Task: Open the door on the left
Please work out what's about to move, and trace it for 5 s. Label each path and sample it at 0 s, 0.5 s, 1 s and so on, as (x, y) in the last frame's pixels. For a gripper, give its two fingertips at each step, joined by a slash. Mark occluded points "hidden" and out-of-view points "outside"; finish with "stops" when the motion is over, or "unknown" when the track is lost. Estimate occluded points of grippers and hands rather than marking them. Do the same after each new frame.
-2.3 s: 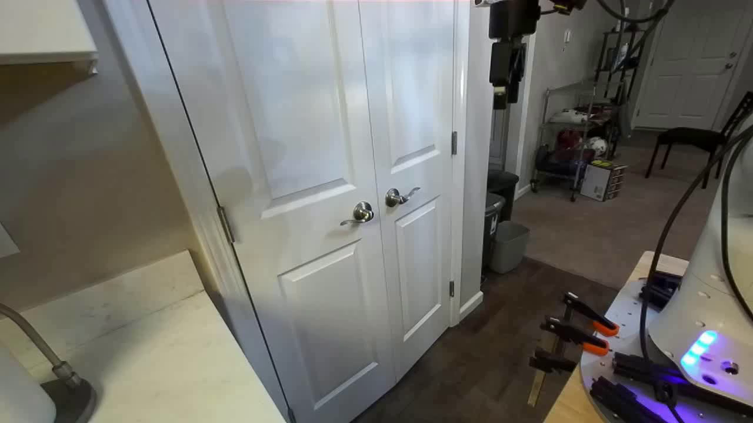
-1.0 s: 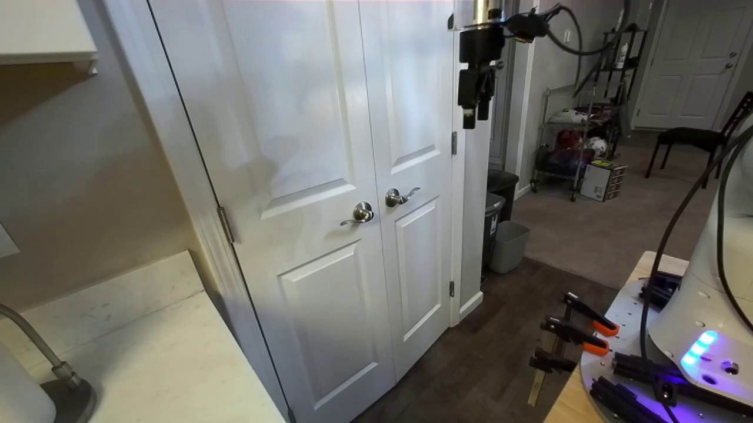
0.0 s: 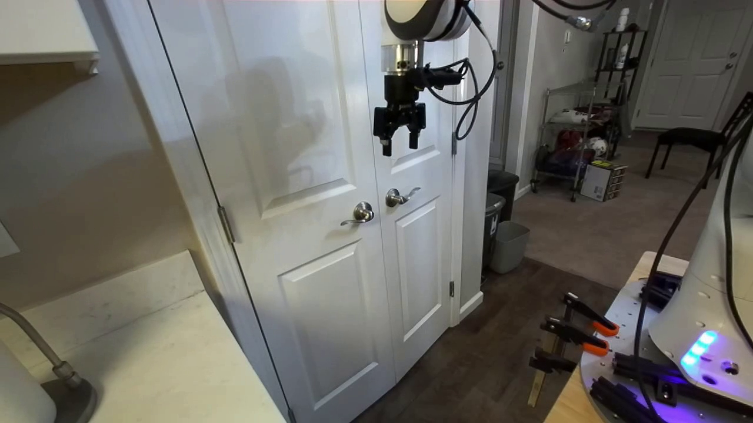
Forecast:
gripper: (414, 148)/(389, 155) (409, 151)/(384, 157) (403, 154)/(378, 161) (391, 170)/(364, 176) (370, 182)/(336, 183) (356, 202)/(323, 199) (365, 208)/(335, 207) (375, 217)/(347, 215) stops

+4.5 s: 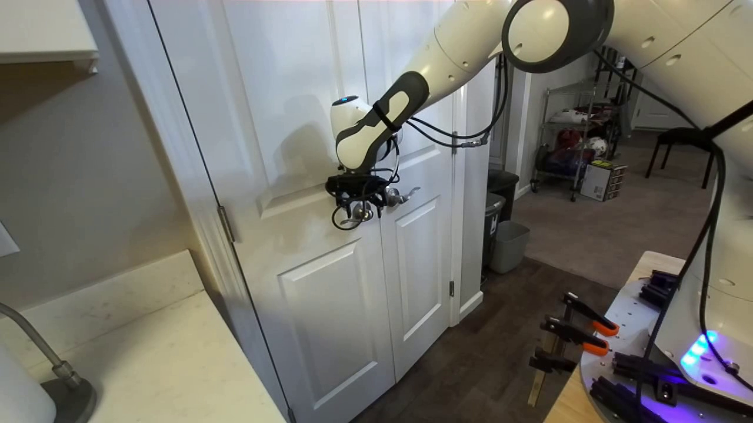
gripper: (379, 216)/(352, 216) (379, 217)/(352, 217) (376, 223)/(347, 223) (377, 228)/(346, 229) (391, 216)/(361, 217) (394, 224)/(367, 222) (386, 230)/(359, 228) (385, 224)/(359, 223) (364, 202)/(336, 199) (363, 212)/(335, 210) (361, 219)/(333, 217)

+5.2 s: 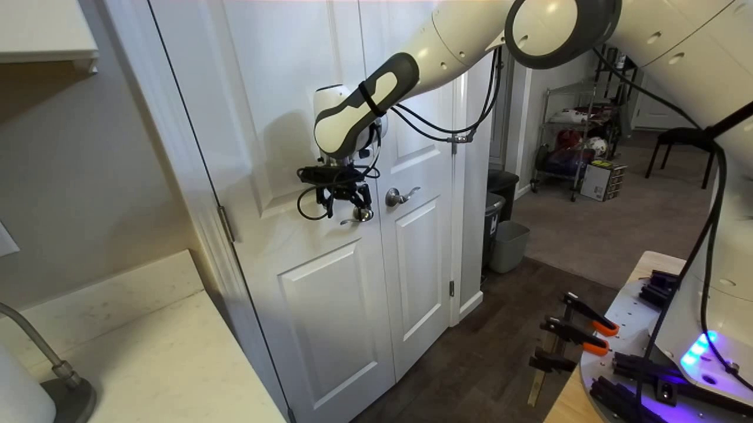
gripper: (361, 219)/(333, 217) (360, 221)/(333, 217) (366, 234)/(344, 225) (369, 240)/(351, 228) (373, 245)/(357, 231) (370, 252)/(357, 236) (361, 261)/(353, 242) (357, 269)/(352, 247) (348, 254)/(342, 231) (334, 248)/(324, 226) (333, 270)/(312, 251)

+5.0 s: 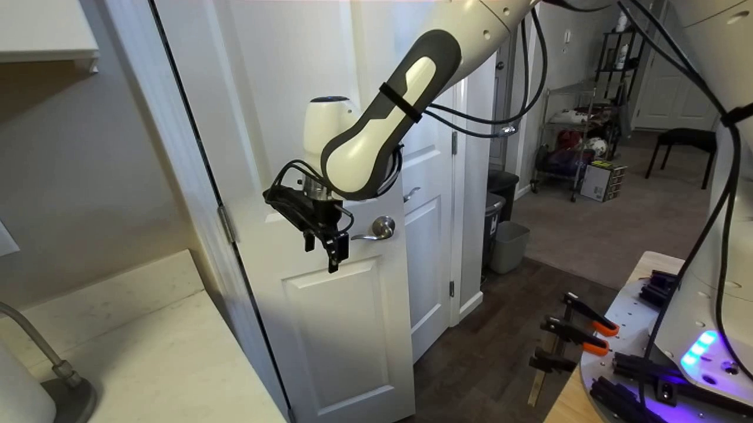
gripper: (333, 270)/(312, 251) (366, 281)/(342, 261) (408, 282)/(385, 261) (439, 263)/(423, 243) (448, 242)/(444, 224) (441, 236)/(450, 221) (450, 230)/(468, 218) (444, 229)/(467, 221) (440, 224)/(465, 218) (422, 216)/(446, 210) (420, 214)/(444, 208)

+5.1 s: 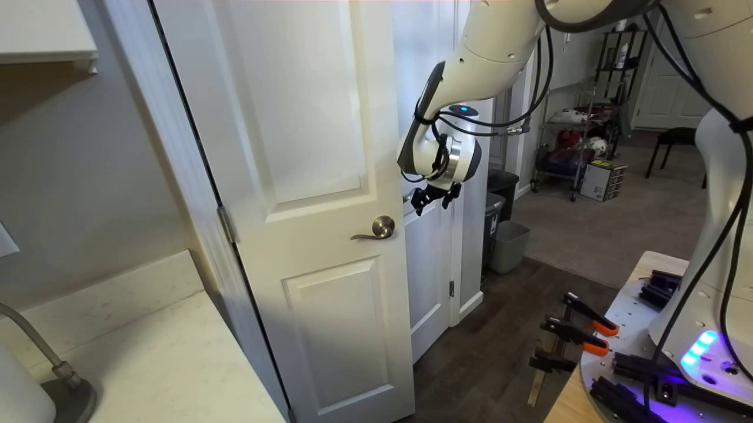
gripper: (420, 214)/(443, 208) (418, 214)/(444, 214) (419, 205)/(444, 214) (412, 205)/(435, 219) (406, 211)/(428, 226) (404, 215)/(425, 231) (401, 219)/(423, 234) (406, 229)/(429, 241) (409, 233)/(432, 244) (414, 244)/(437, 253) (423, 245)/(447, 255)

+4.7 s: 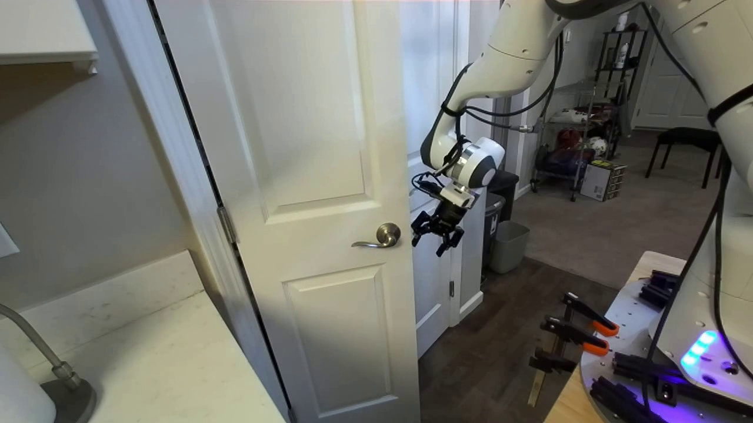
gripper: (414, 246)/(437, 255) (430, 238)/(454, 249) (431, 214)/(453, 230) (415, 201)/(435, 218) (393, 206)/(415, 223) (393, 222)/(415, 232) (404, 229)/(426, 236) (415, 238)/(436, 244) (419, 253)/(438, 259) (420, 264)/(436, 271) (420, 265)/(432, 278)

